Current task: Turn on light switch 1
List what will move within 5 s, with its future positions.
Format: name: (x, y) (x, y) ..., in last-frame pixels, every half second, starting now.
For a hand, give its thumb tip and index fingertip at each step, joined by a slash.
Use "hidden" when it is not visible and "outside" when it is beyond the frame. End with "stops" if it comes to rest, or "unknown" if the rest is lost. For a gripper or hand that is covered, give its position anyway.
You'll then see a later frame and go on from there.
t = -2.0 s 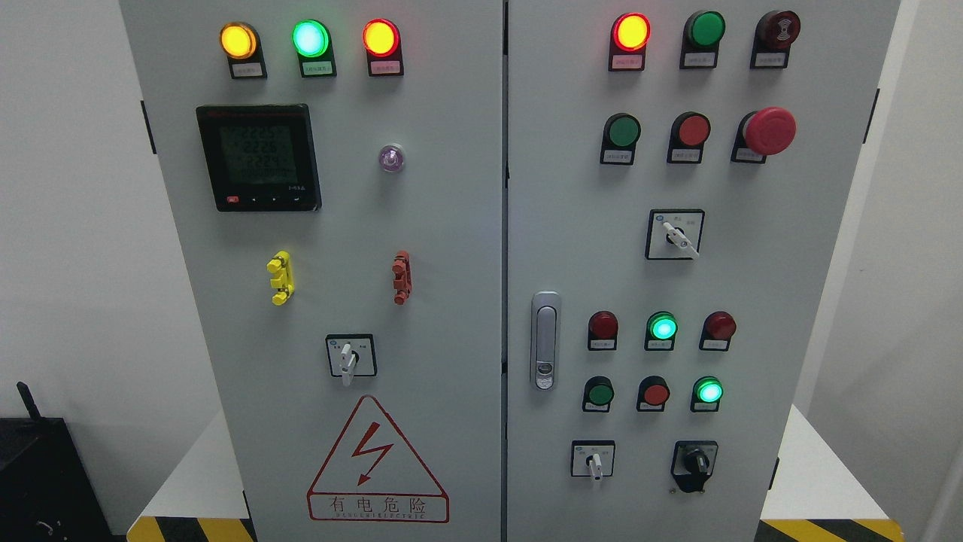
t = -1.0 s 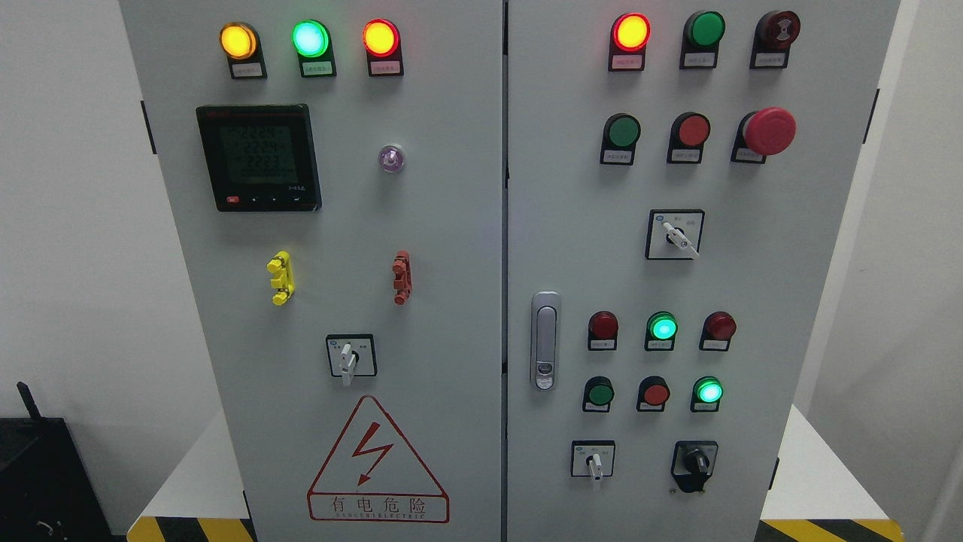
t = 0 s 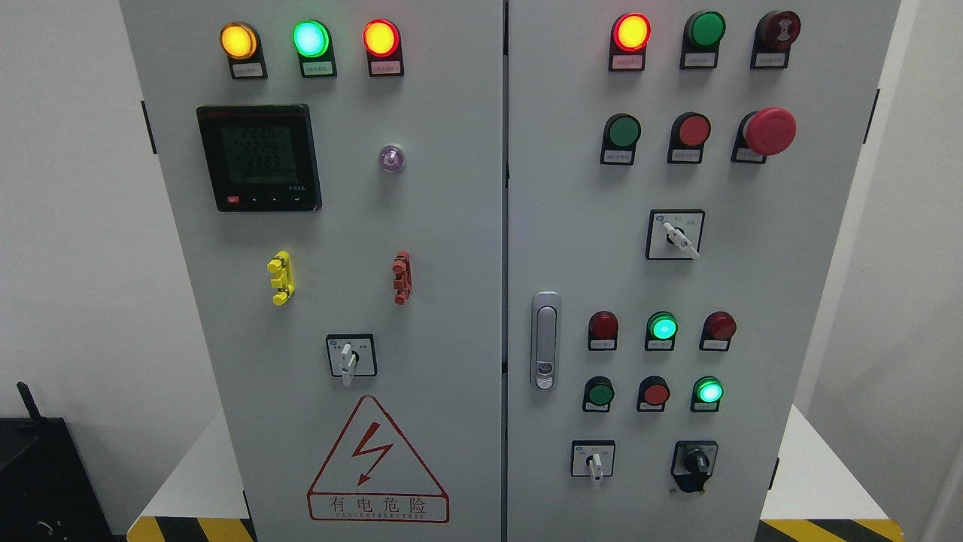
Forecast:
grey robot hand: outside outside outside outside outside outside (311, 500)/(293, 503) (343, 467)/(325, 476) (361, 443)/(338, 449) (361, 423)/(339, 430) (361, 403)/(339, 411)

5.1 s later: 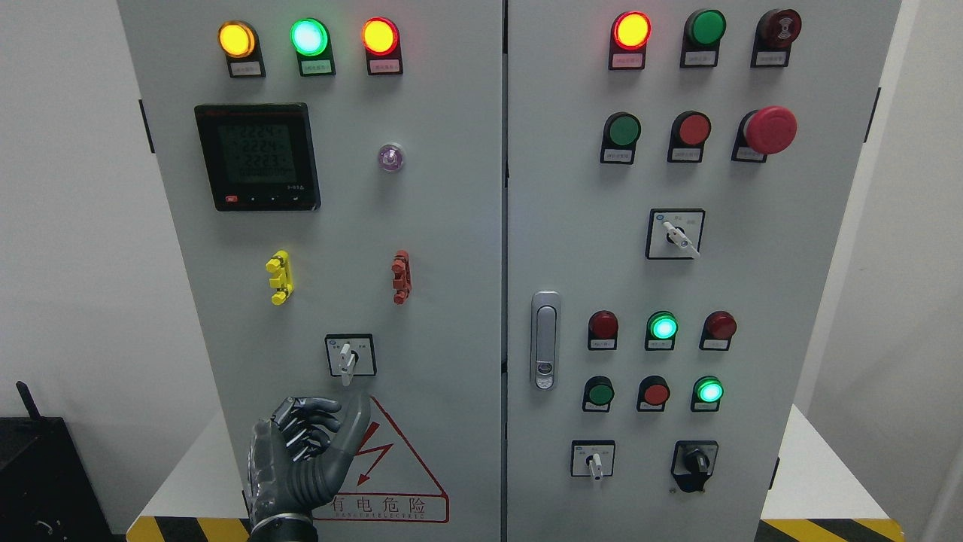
grey robot hand: (361, 399)/(339, 406) (352, 383)/(329, 394) (351, 372)/(329, 384) (354, 368)/(331, 380) (357, 363)/(334, 375) (358, 363)/(335, 375) (361, 364)/(339, 376) (360, 360)/(338, 373) stops

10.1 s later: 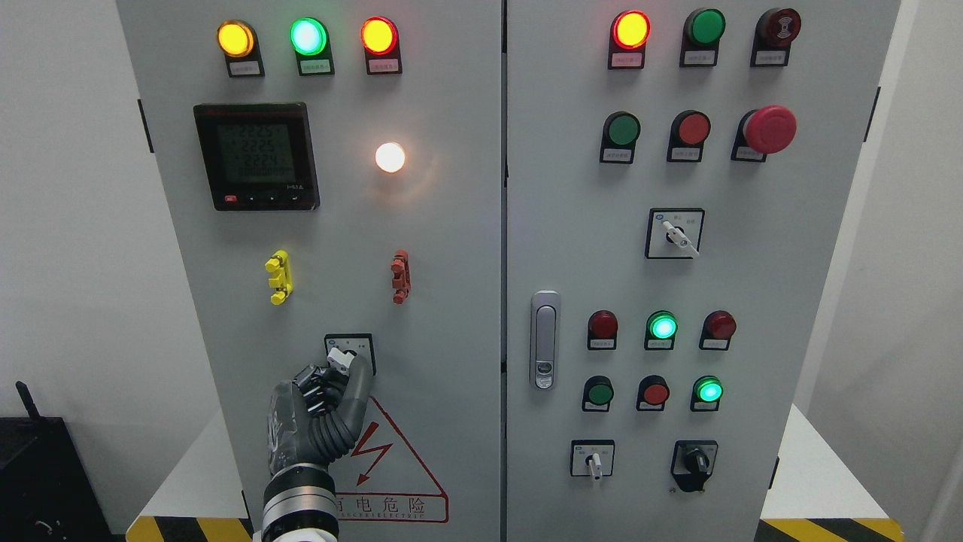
grey robot hand: (361, 360)/(337, 369) (354, 354)/(337, 370) (353, 353)/(337, 370) (356, 351)/(337, 370) (361, 348)/(339, 373) (360, 354)/(339, 382) (358, 361)/(337, 388) outside outside outside outside

